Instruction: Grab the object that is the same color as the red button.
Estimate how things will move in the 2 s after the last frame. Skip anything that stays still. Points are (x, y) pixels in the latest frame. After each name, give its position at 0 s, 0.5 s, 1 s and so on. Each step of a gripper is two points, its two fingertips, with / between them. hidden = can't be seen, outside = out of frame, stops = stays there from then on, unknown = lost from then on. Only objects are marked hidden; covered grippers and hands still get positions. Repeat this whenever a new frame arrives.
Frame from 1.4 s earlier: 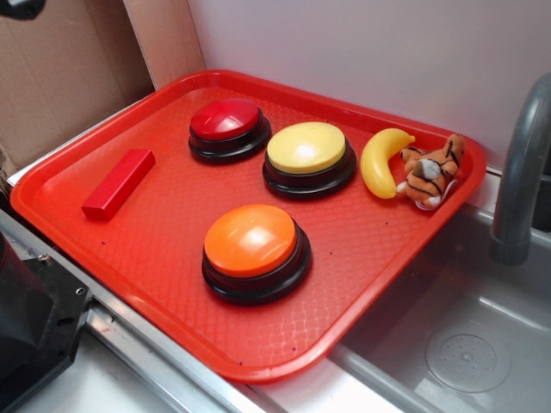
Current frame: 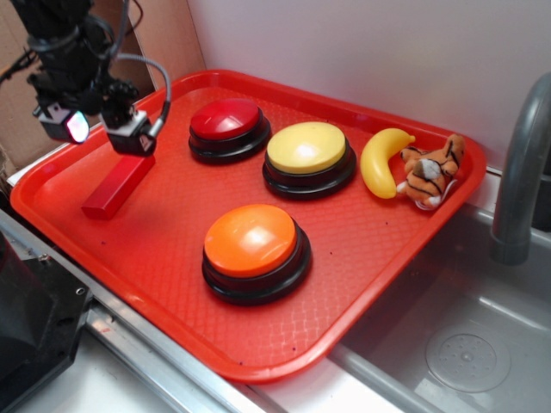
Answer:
red rectangular block: (120, 183) (118, 183) (112, 182) (105, 172) (107, 93)
robot's right gripper: (81, 125)/(135, 134) (86, 160)/(139, 160) (98, 173)/(144, 168) (99, 177)/(137, 172) (108, 86)/(147, 90)

